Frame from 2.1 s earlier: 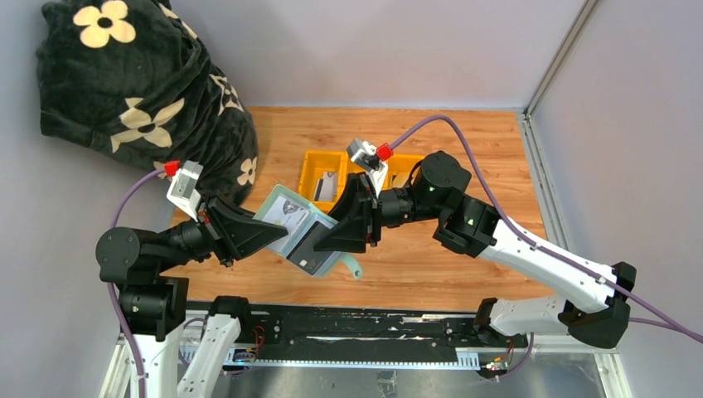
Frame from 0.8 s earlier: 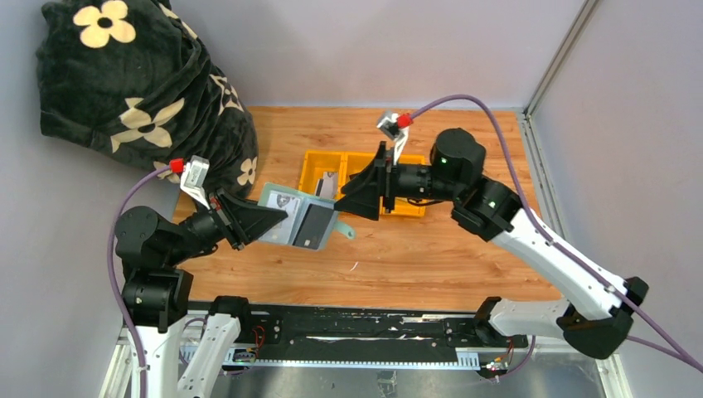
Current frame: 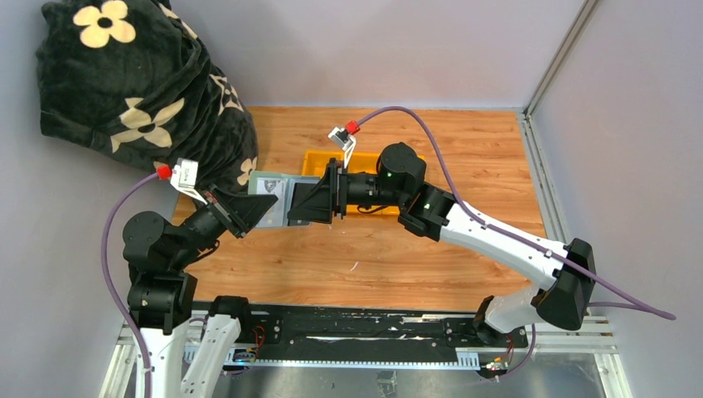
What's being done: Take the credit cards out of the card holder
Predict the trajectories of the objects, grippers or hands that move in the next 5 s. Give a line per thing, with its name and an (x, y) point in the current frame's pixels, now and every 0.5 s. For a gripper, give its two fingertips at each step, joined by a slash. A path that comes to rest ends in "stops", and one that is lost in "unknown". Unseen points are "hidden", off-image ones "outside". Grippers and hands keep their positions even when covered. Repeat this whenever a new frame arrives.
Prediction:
white credit card: (270, 201) (269, 201) (268, 200) (262, 201) (259, 202) (262, 202) (265, 202) (275, 204) (281, 204) (307, 198) (332, 176)
robot's right gripper: (287, 214)/(292, 207) (282, 205)/(287, 198) (278, 205)/(280, 200) (278, 201)/(274, 198) (272, 224)/(268, 220) (268, 217)/(265, 214) (273, 213)/(273, 213) (281, 216)/(278, 214) (274, 209)/(273, 208) (310, 205)/(310, 205) (353, 163)/(353, 163)

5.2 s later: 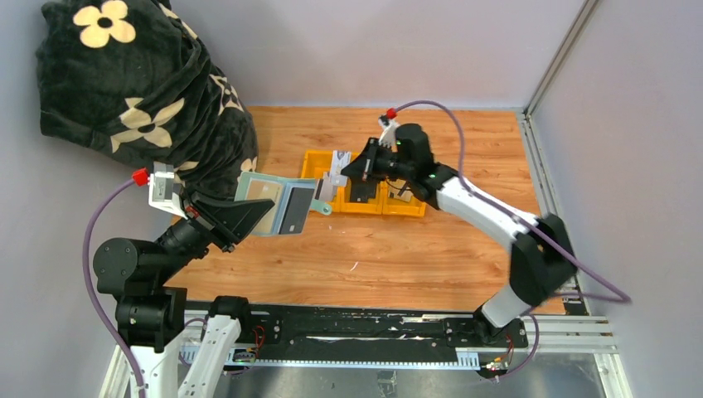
mint green card holder: (277, 204) (277, 209) (277, 214) (278, 218) (289, 233) (294, 244) (294, 244) (295, 237) (298, 233) (299, 242) (299, 242)
white credit card: (339, 168) (324, 178) (325, 183) (324, 187) (324, 187) hidden hidden hidden (324, 187) hidden hidden
black credit card: (297, 210) (298, 215) (297, 221) (297, 226) (303, 242) (306, 256) (306, 257) (308, 253) (310, 251) (309, 256) (304, 256)
robot's left gripper: (270, 197)/(270, 198) (271, 202)/(271, 203) (271, 207)/(272, 208) (271, 210)/(272, 211) (283, 226)/(283, 227) (289, 241)/(289, 242) (290, 244)/(290, 245) (288, 237)/(289, 240) (287, 236)/(287, 236) (291, 243)/(291, 243) (288, 237)/(293, 257)
robot's right gripper: (342, 172)/(342, 172) (321, 179)/(321, 179) (319, 188)/(320, 188) (315, 169)/(329, 169) (319, 177)/(322, 151) (295, 239)/(289, 222) (283, 238)/(283, 238) (305, 216)/(305, 216) (301, 225)/(298, 196) (288, 252)/(283, 228) (295, 237)/(295, 237)

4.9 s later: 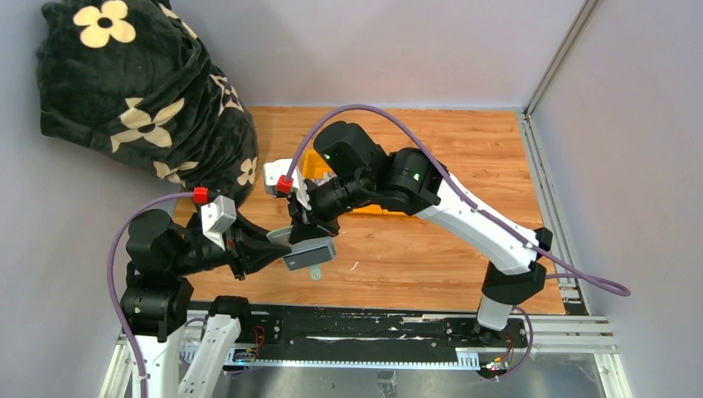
mint green card holder: (301, 245) (294, 235) (293, 229) (288, 234) (287, 235) (295, 223) (299, 214) (302, 209) (300, 208) (299, 203) (299, 198)
black credit card: (309, 257) (291, 251) (285, 243) (279, 242) (277, 241) (282, 230) (283, 219) (282, 212) (279, 211) (281, 205) (283, 198)
robot's left gripper: (290, 242)/(291, 249) (287, 236)/(293, 256) (290, 236)/(291, 238) (287, 235)/(289, 238) (285, 238)/(287, 243) (282, 229)/(290, 249) (284, 226)/(287, 237) (280, 220)/(281, 223) (278, 208)/(279, 214) (279, 210)/(279, 211) (281, 200)/(281, 201)
robot's right gripper: (289, 239)/(289, 239) (298, 223)/(298, 223) (301, 211)/(301, 211) (292, 236)/(293, 212) (297, 232)/(298, 231) (311, 221)/(311, 221) (315, 207)/(315, 207) (316, 209)/(316, 209) (311, 212)/(311, 212) (311, 213)/(312, 205) (330, 196)/(337, 181)

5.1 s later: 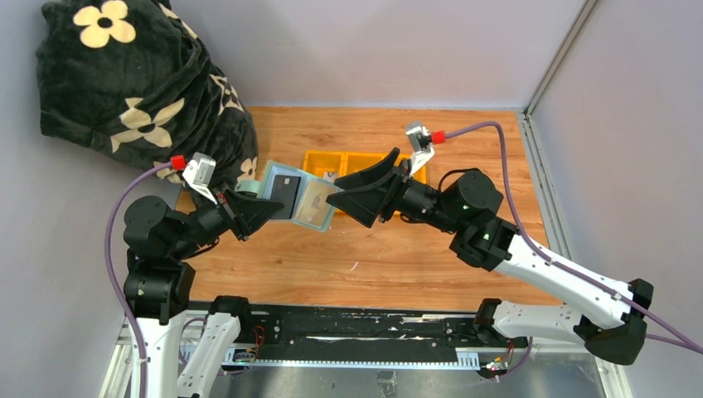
black credit card: (283, 197) (284, 202) (284, 201) (284, 199) (284, 199) (286, 204) (290, 207) (294, 209) (297, 210) (296, 208) (326, 203)
robot's left gripper: (281, 201)/(281, 201) (282, 206)/(282, 207) (286, 206)/(286, 207) (285, 205)/(285, 206) (283, 202)/(284, 204) (285, 205)/(287, 210) (286, 209)/(287, 213) (288, 211)/(288, 214) (287, 212)/(287, 214) (285, 209)/(286, 211) (283, 206)/(284, 208)
robot's right gripper: (327, 197)/(333, 182) (297, 219)/(300, 209) (296, 218)/(296, 210) (299, 218)/(301, 210) (294, 213)/(294, 209) (290, 214)/(290, 213) (296, 217)/(296, 217) (303, 220)/(303, 220) (308, 223)/(308, 223) (301, 218)/(301, 216) (329, 214)/(329, 214)

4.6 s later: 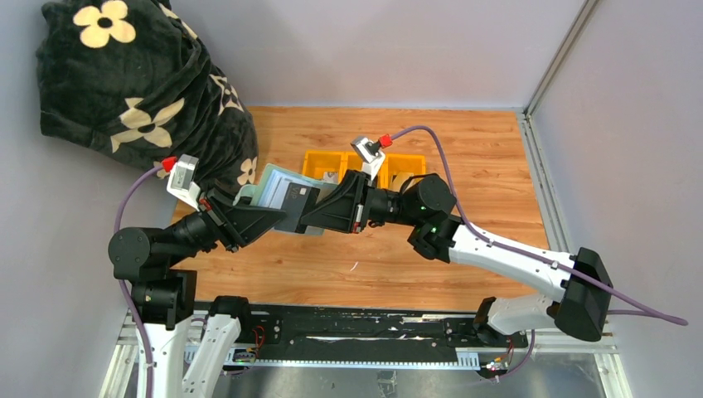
mint green card holder: (293, 200) (291, 199) (292, 196) (295, 200) (300, 208) (301, 212) (299, 213) stops
black credit card: (295, 208) (330, 202) (372, 175) (366, 175) (365, 185) (364, 187) (364, 187) hidden hidden hidden hidden
robot's left gripper: (285, 209)/(286, 211) (282, 205)/(283, 207) (279, 200)/(280, 202) (281, 205)/(283, 207) (284, 212)/(285, 215) (285, 216)/(286, 219) (285, 216)/(286, 219) (286, 216)/(286, 219) stops
robot's right gripper: (301, 218)/(301, 216) (336, 211)/(336, 211) (377, 186)/(377, 186) (365, 178)/(365, 178) (358, 183)/(368, 185) (364, 146)/(377, 141) (343, 214)/(338, 194) (309, 229)/(306, 216) (293, 221)/(293, 213) (297, 221)/(297, 220) (300, 220)/(299, 220)

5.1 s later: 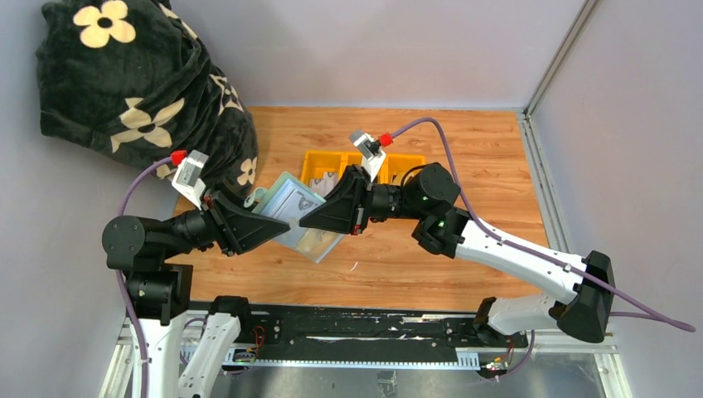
robot's left gripper: (288, 216)/(288, 223) (277, 203)/(282, 221) (279, 207)/(280, 210) (274, 206)/(275, 208) (261, 201)/(263, 203) (258, 200)/(260, 201) (267, 201)/(268, 203) (274, 196)/(282, 205) (286, 210)/(287, 213) (288, 214)/(288, 215) (289, 218)/(289, 219)
robot's right gripper: (300, 220)/(300, 219) (302, 220)/(302, 219) (303, 224)/(303, 223) (306, 234)/(300, 218) (298, 233)/(294, 216) (295, 234)/(293, 218) (295, 225)/(295, 225) (303, 228)/(303, 228) (303, 229)/(303, 229) (309, 234)/(309, 234) (315, 240)/(315, 238)

